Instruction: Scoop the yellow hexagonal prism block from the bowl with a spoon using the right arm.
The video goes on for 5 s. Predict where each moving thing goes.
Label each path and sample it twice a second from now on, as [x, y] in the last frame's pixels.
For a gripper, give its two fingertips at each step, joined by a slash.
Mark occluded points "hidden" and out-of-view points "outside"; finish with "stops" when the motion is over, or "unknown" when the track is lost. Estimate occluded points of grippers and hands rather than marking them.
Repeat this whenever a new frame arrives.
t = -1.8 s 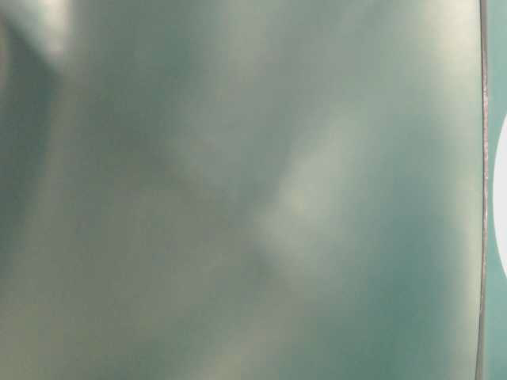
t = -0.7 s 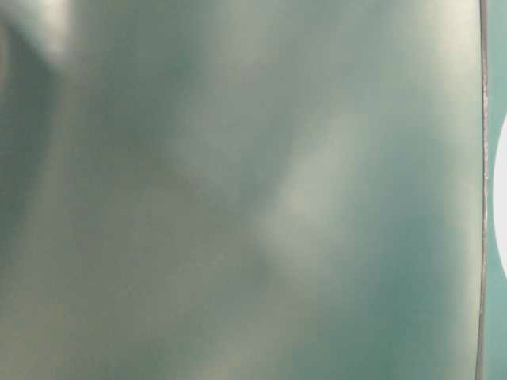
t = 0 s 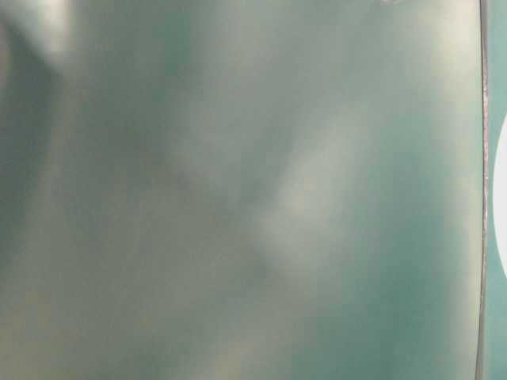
red plastic spoon: hidden hidden hidden hidden hidden hidden hidden hidden hidden [426, 49] [448, 62]
robot's right gripper: outside outside outside outside outside outside outside outside outside outside/[390, 1] [410, 40]/[409, 49]

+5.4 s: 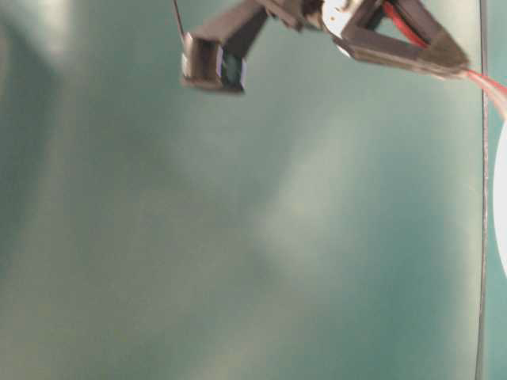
red plastic spoon: [467, 73] [455, 69] [444, 68] [463, 76] [472, 99] [464, 125] [457, 156] [427, 161] [424, 106] [452, 72] [472, 71]
robot's right gripper: [467, 69]/[460, 79] [499, 84]/[489, 92] [504, 85]/[493, 93] outside outside outside/[500, 167] [451, 180]/[441, 176] [413, 147]/[406, 147] [386, 79]/[390, 87] [427, 62]/[427, 64] [499, 68]/[489, 67]

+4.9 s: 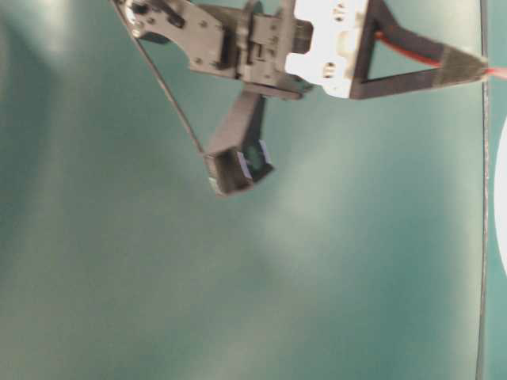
red plastic spoon: [475, 70] [460, 78] hidden hidden hidden [465, 145] [480, 62] hidden hidden hidden [449, 132]
robot's right gripper: [485, 67]/[477, 66] outside outside outside/[505, 181] outside/[504, 185] [422, 123]/[419, 118] [467, 66]/[457, 64] outside/[502, 105] outside outside/[491, 177] [415, 120]/[409, 112]

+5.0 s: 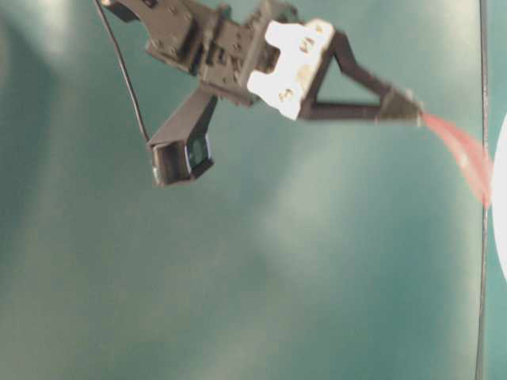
red plastic spoon: [448, 135] [470, 93] [487, 105] [461, 97] [470, 134] [452, 148] [458, 170] [453, 88] [464, 90] [474, 92] [470, 104]
robot's right gripper: [414, 125]/[408, 117] [428, 100]/[419, 88] [492, 111]/[476, 98] outside outside [492, 202]/[476, 185] [427, 183]/[419, 167] [441, 81]/[435, 64] [490, 101]/[479, 82] outside outside

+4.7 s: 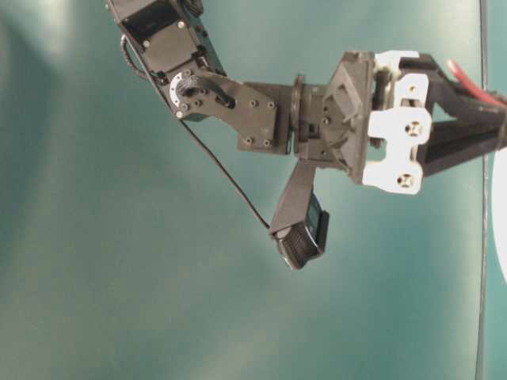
red plastic spoon: [478, 93] [463, 112] [448, 132] [438, 132] [454, 81] [465, 79] [473, 87] [478, 122] [462, 128] [457, 113] [454, 98]
robot's right gripper: outside outside outside/[505, 161] [417, 129]/[412, 111] [436, 92]/[429, 76] [502, 119]/[487, 100] outside outside outside/[501, 169] [420, 180]/[414, 161] [424, 103]/[413, 92]

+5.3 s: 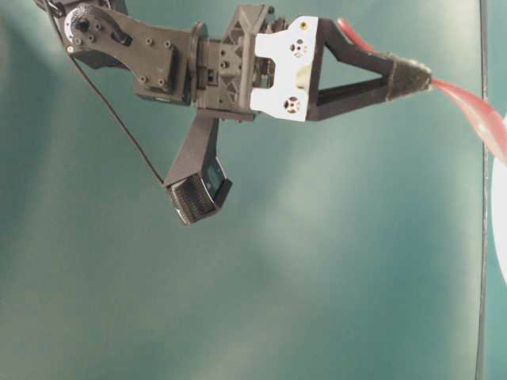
red plastic spoon: [452, 89] [455, 81] [475, 84] [497, 101] hidden [457, 115] [453, 141] [449, 150] [443, 160] [498, 220] [496, 231]
white bowl: [501, 196] [501, 196] [501, 196] [501, 196] [501, 196] [500, 196] [499, 191] [496, 187] stops
robot's right gripper: [425, 94]/[414, 84] [433, 80]/[421, 75] [447, 80]/[430, 89] [491, 108]/[469, 117] outside outside outside/[498, 201] outside/[497, 208] outside/[488, 218] [505, 237]/[483, 229] [481, 242]/[463, 232]

